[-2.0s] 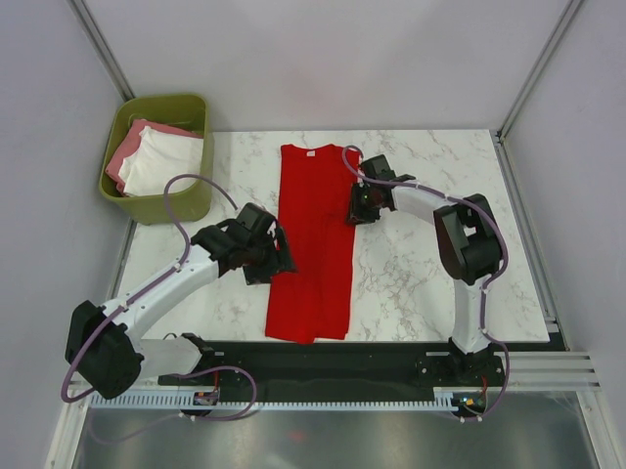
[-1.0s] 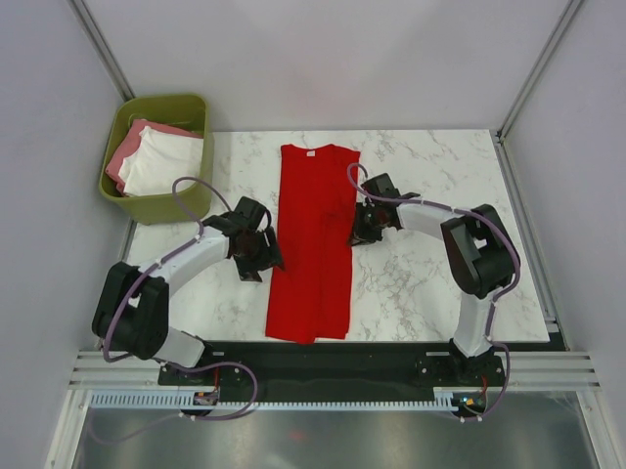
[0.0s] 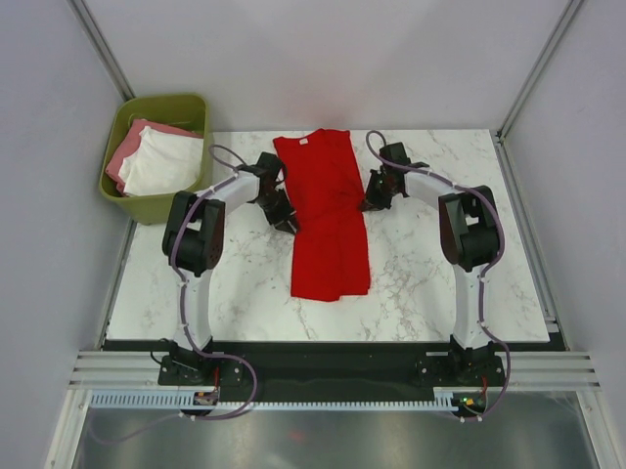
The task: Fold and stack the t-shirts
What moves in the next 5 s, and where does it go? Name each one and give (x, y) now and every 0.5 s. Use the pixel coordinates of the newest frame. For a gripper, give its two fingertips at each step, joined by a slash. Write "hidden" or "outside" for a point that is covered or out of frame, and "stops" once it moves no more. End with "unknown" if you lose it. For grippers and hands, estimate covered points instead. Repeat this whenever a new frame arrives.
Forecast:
red t-shirt: (325, 213) (323, 213) (323, 213) (323, 214) (323, 216) (323, 217) (323, 217) (325, 223) (325, 228) (325, 214) (325, 199)
robot's left gripper: (294, 233)/(298, 231) (273, 271)/(287, 263) (269, 301)/(285, 293) (271, 294)/(287, 285) (271, 300)/(285, 292) (273, 303)/(285, 296) (283, 300)/(293, 294) (296, 305)/(296, 305) (303, 321)/(303, 321) (299, 279)/(299, 279) (299, 219)/(299, 219)
robot's right gripper: (361, 210)/(362, 210) (371, 248)/(384, 251) (356, 292)/(369, 294) (350, 287)/(355, 288) (358, 293)/(358, 293) (359, 293)/(359, 293) (359, 294)/(359, 294) (366, 300)/(366, 300) (374, 306)/(374, 306) (368, 252)/(368, 252) (365, 206)/(365, 206)

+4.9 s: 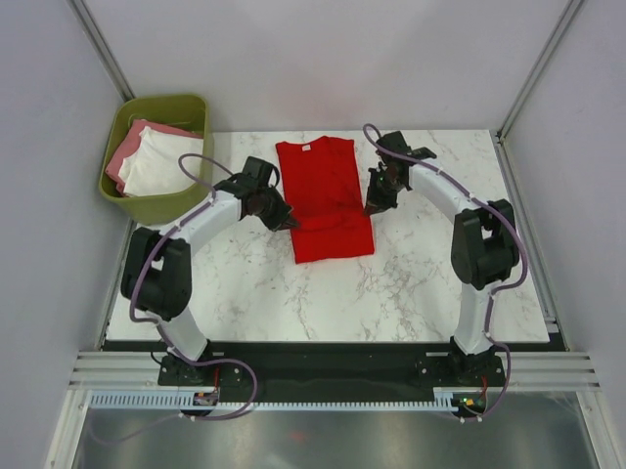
red t-shirt: (325, 199) (325, 197) (325, 196) (325, 196) (331, 207) (338, 220) (343, 227) stops
robot's left gripper: (299, 225)/(299, 225) (294, 211)/(303, 201) (282, 233)/(303, 216) (285, 264)/(301, 253) (290, 286)/(303, 279) (302, 288)/(310, 284) (307, 288)/(307, 288) (292, 292)/(312, 284) (302, 243)/(318, 236) (294, 239)/(308, 233) (302, 235)/(306, 233)
robot's right gripper: (366, 213)/(366, 213) (354, 189)/(367, 194) (364, 221)/(381, 227) (372, 240)/(372, 240) (381, 272)/(381, 272) (382, 275)/(382, 275) (385, 285)/(385, 285) (386, 271)/(396, 273) (375, 231)/(384, 232) (370, 234)/(375, 234) (372, 234)/(372, 234)

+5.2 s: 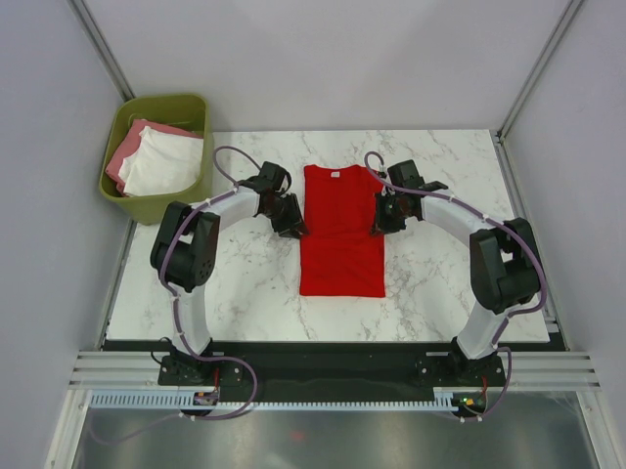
red t-shirt: (343, 231) (343, 231) (343, 231) (343, 231) (343, 231) (343, 231) (343, 231) (343, 231) (343, 231) (343, 231) (342, 245)
robot's left gripper: (302, 237)/(308, 234) (302, 237)/(305, 236) (302, 232)/(302, 232) (306, 228)/(306, 228) (297, 230)/(313, 223) (286, 277)/(303, 271) (287, 296)/(304, 289) (292, 298)/(305, 293) (305, 297)/(311, 295) (308, 296)/(308, 296) (307, 309)/(307, 309)
robot's right gripper: (372, 234)/(372, 234) (372, 233)/(372, 233) (376, 229)/(376, 229) (384, 233)/(384, 233) (379, 228)/(397, 231) (389, 277)/(402, 280) (382, 299)/(394, 302) (378, 295)/(385, 298) (379, 295)/(381, 296) (380, 295)/(380, 295) (385, 297)/(385, 297)

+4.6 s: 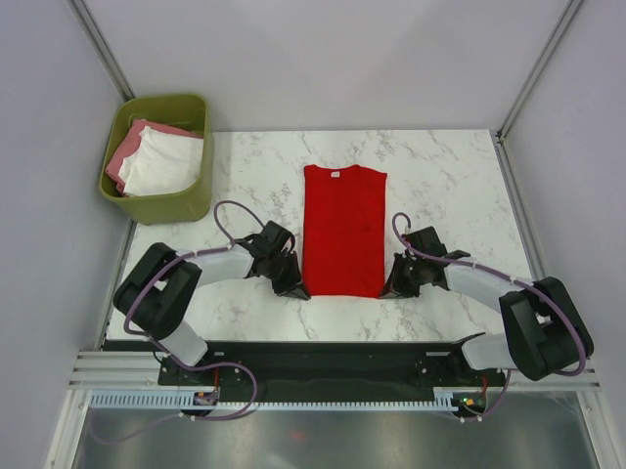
red t-shirt: (343, 231) (341, 247) (340, 252) (340, 247) (340, 245) (339, 238) stops
robot's left gripper: (308, 296)/(308, 296) (307, 310)/(307, 310) (306, 310)/(306, 310) (310, 286)/(310, 286) (306, 253)/(306, 253) (301, 224)/(301, 224) (286, 207)/(305, 188) (273, 248)/(294, 232) (269, 269)/(290, 254) (304, 253)/(323, 244) (326, 261)/(335, 256)
robot's right gripper: (381, 296)/(381, 296) (387, 298)/(387, 298) (392, 291)/(392, 291) (390, 257)/(390, 257) (382, 229)/(382, 229) (368, 207)/(368, 207) (350, 183)/(373, 192) (365, 210)/(388, 214) (360, 222)/(380, 227) (370, 214)/(377, 215) (346, 255)/(346, 255)

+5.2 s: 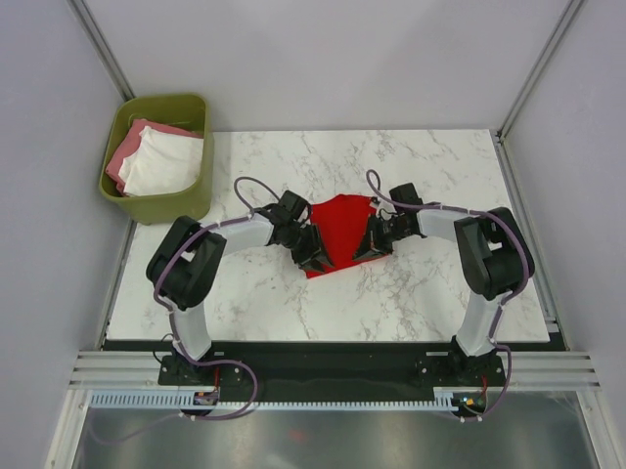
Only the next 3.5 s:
red t-shirt: (340, 234) (340, 234) (340, 234) (345, 231) (377, 219) (415, 209) stops
robot's left gripper: (324, 270)/(332, 266) (317, 274)/(331, 267) (297, 252)/(319, 241) (278, 254)/(298, 241) (277, 257)/(297, 245) (277, 257)/(298, 244) (260, 267)/(285, 257) (246, 278)/(270, 271)
robot's right gripper: (354, 258)/(354, 258) (386, 245)/(387, 246) (373, 214)/(389, 221) (373, 219)/(374, 219) (428, 211)/(430, 213) (470, 158)/(495, 174) (368, 248)/(398, 248) (395, 266)/(422, 272)

